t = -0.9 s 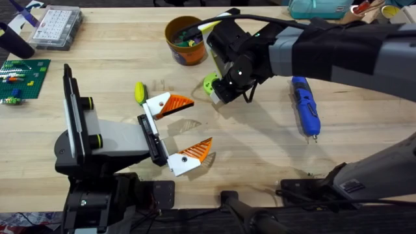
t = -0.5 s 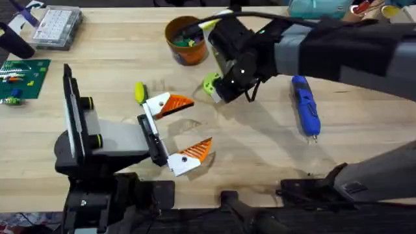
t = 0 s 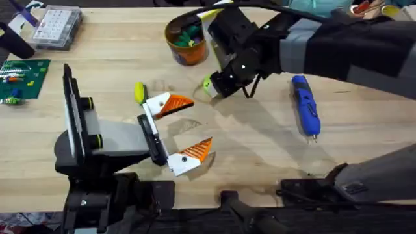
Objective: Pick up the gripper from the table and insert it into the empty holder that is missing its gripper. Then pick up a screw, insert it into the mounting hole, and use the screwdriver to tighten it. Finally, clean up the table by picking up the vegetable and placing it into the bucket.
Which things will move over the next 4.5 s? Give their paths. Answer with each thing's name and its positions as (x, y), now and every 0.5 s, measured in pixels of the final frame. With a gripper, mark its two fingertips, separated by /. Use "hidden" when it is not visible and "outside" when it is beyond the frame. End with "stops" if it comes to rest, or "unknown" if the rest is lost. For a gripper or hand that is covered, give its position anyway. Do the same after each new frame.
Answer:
right gripper: (216, 87)/(224, 76) (215, 87)/(222, 79) (215, 86)/(220, 80) (216, 85)/(219, 81) (216, 84)/(218, 81) (216, 84)/(218, 81) (226, 67)/(228, 64) (211, 73)/(213, 70) (196, 79)/(198, 76) (184, 83)/(187, 81)

